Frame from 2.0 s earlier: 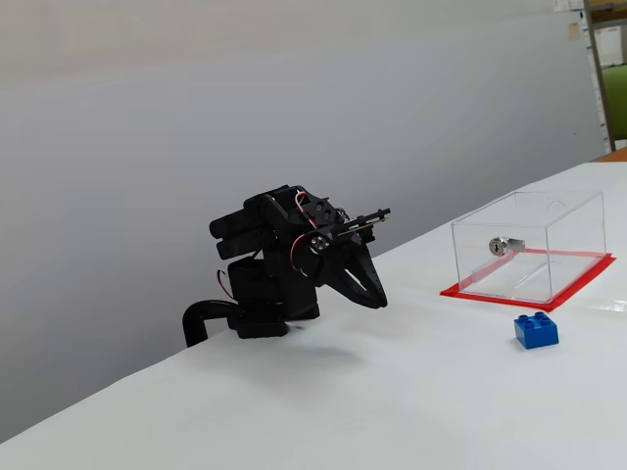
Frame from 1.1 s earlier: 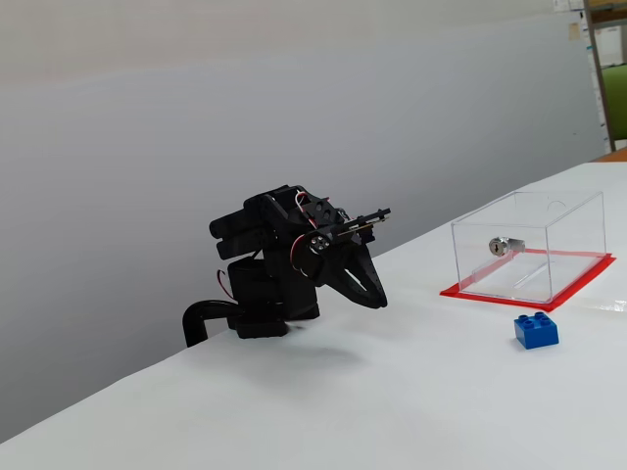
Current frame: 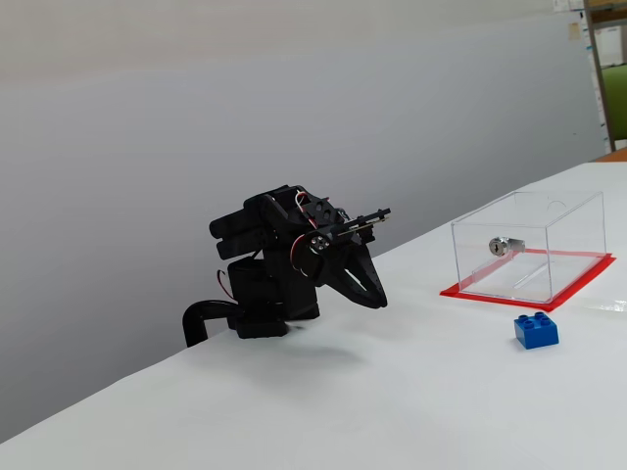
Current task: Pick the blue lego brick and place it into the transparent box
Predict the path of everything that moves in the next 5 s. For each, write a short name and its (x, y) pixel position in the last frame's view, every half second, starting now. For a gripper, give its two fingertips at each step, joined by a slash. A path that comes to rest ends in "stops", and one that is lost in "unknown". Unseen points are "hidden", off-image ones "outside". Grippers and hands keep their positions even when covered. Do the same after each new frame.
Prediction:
black robot gripper: (379, 306)/(385, 305) (379, 306)/(385, 305) (379, 306)/(385, 305) (379, 306)/(385, 305) (379, 306)/(385, 305) (378, 306)/(384, 305) (388, 302)/(393, 299) (398, 297)/(403, 294) (402, 287)/(407, 284) (388, 250)/(394, 248) (379, 254)/(387, 253)

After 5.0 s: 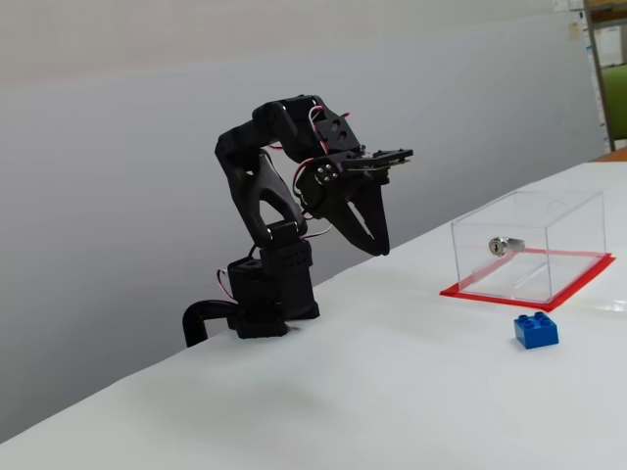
black robot gripper: (379, 254)/(387, 253) (353, 268)/(361, 268) (410, 267)/(417, 265) (453, 259)/(457, 257) (472, 260)/(478, 258) (486, 272)/(497, 267) (477, 297)/(511, 277) (482, 307)/(526, 287) (486, 318)/(542, 297) (492, 329)/(550, 308) (498, 340)/(556, 320)

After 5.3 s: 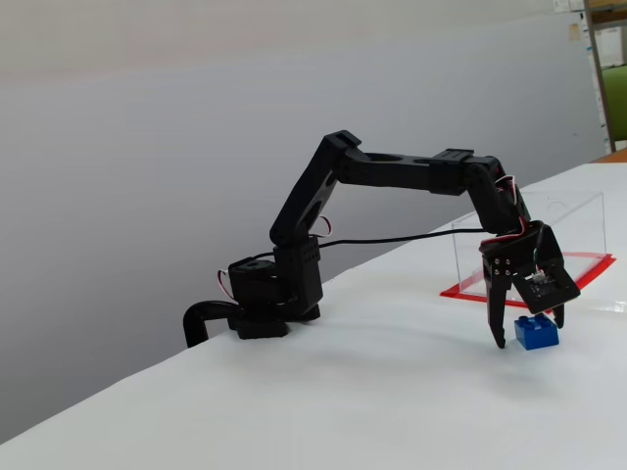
blue lego brick: (536, 331) (541, 330) (547, 323) (551, 287) (549, 216) (548, 170) (551, 140) (546, 124) (537, 133) (534, 143) (519, 222)
black robot gripper: (502, 347)/(560, 327) (523, 344)/(561, 327) (530, 338)/(567, 320) (536, 304)/(570, 284) (536, 237)/(567, 211) (539, 191)/(559, 163) (553, 149)/(561, 136) (554, 127)/(558, 121) (548, 135)/(552, 132) (545, 145)/(549, 142) (548, 144)/(540, 142)

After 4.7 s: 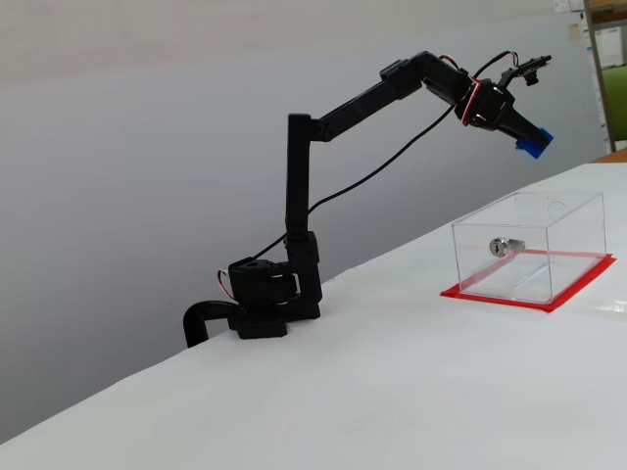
blue lego brick: (534, 143) (508, 275) (535, 278) stops
black robot gripper: (545, 145)/(550, 142) (551, 143)/(534, 142) (550, 143)/(534, 142) (532, 143)/(522, 141) (515, 142)/(510, 140) (476, 152)/(476, 150) (434, 173)/(437, 171) (411, 203)/(415, 201) (392, 240)/(398, 238) (382, 274)/(389, 272) (382, 296)/(388, 294)

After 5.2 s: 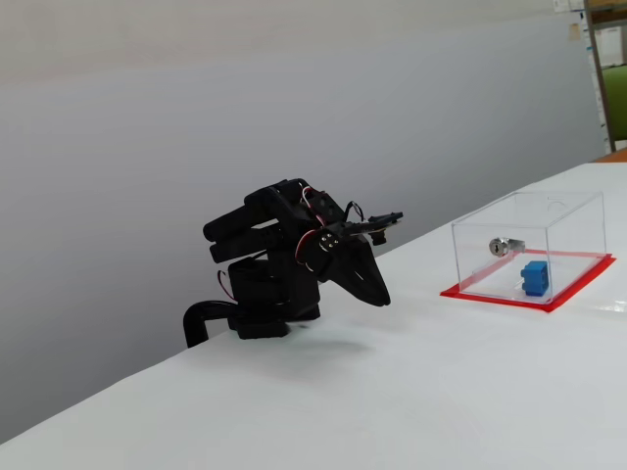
black robot gripper: (382, 305)/(388, 303) (396, 295)/(402, 293) (391, 301)/(397, 299) stops

